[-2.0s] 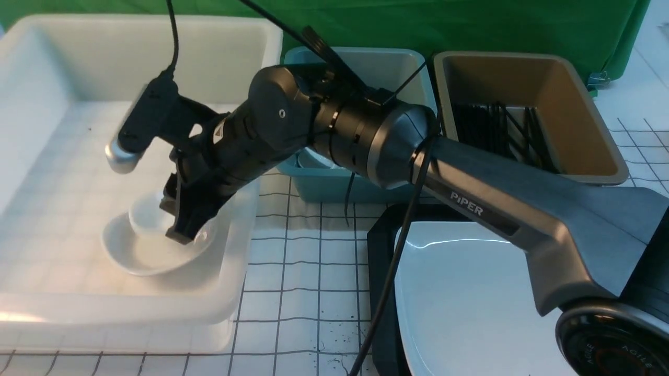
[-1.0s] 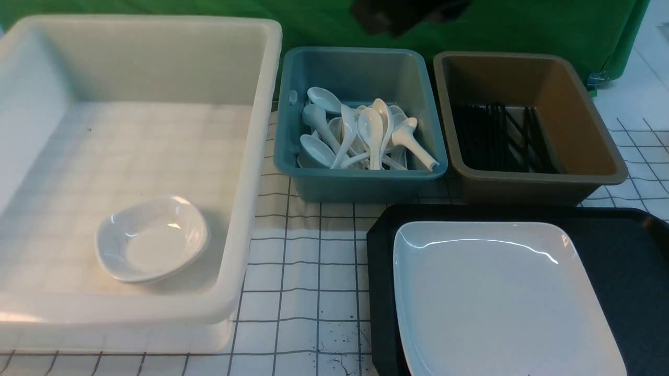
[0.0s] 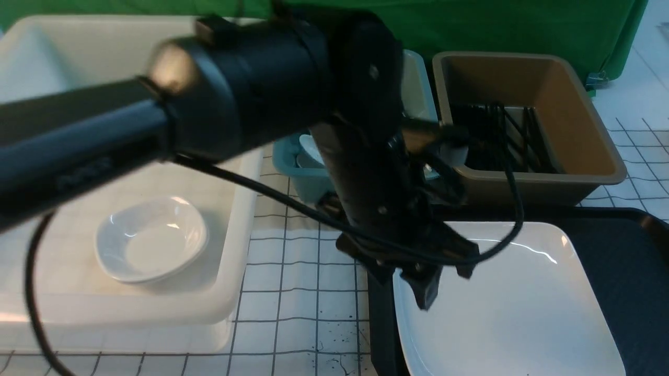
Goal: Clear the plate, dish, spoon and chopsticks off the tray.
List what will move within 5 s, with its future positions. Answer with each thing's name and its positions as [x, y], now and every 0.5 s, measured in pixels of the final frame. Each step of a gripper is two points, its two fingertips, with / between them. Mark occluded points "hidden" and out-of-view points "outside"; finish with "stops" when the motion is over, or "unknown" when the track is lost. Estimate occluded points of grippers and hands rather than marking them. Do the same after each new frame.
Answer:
robot's left gripper: [394, 272]/[431, 286] [404, 343]/[448, 356] [449, 334]/[493, 340] [399, 347]/[442, 358] [423, 334]/[461, 340] [452, 312]/[475, 317] [413, 322]/[414, 322] [429, 343]/[437, 343] [404, 372]/[449, 368] outside/[454, 372] [416, 353]/[459, 341]

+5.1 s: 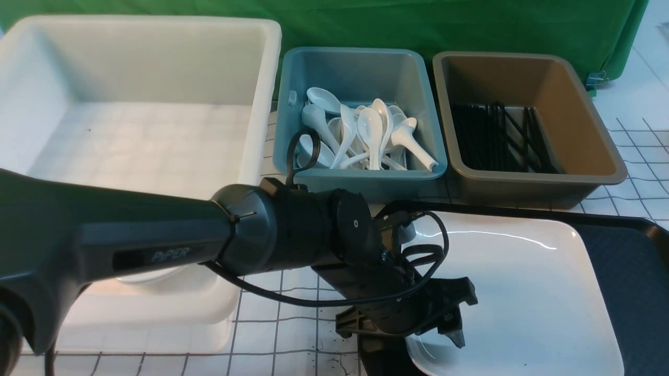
large white square plate: [505, 295] [518, 289] [532, 289] [536, 289] [546, 289] [569, 265] [530, 165] [250, 30] [69, 42] [71, 68] [85, 94]
robot's left gripper: [416, 347]/[460, 335] [418, 329]/[459, 320] [436, 331]/[465, 324] [442, 338]/[465, 333] [462, 332]/[467, 330] [478, 280]/[481, 279] [428, 155]/[431, 153] [134, 16]/[136, 14] outside outside outside

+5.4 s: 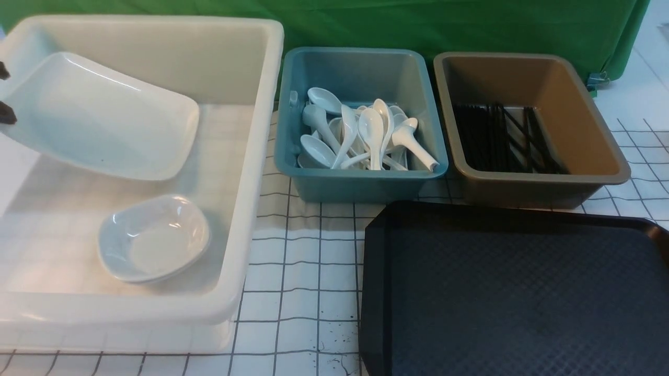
small white dish: [154, 238] [161, 246] [167, 254] stops
large white square plate: [97, 116] [110, 130] [120, 141] [126, 155] [130, 164] stops
large white plastic tub: [122, 175] [128, 177] [132, 179] stops
robot's left gripper: [7, 118]/[8, 117] [24, 140]/[27, 139] [25, 152]/[28, 152] [17, 156]/[35, 153] [63, 140]/[81, 131] [163, 103]/[163, 103] [232, 118]/[232, 118] [227, 94]/[228, 94] [211, 10]/[211, 10] outside [178, 13]/[178, 13]

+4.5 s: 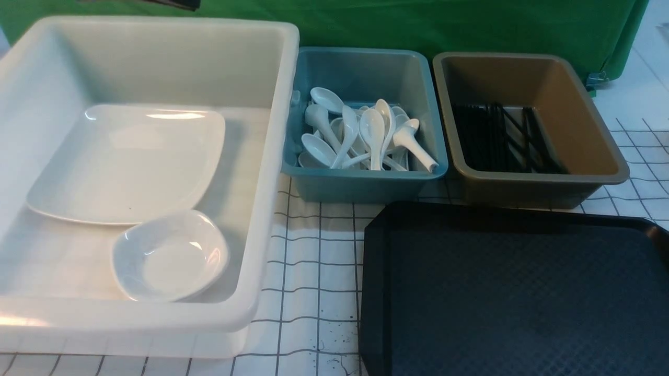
robot's left gripper: outside [178, 13]/[178, 13] [88, 97]/[89, 97] [15, 144]/[16, 144] outside outside outside outside stops

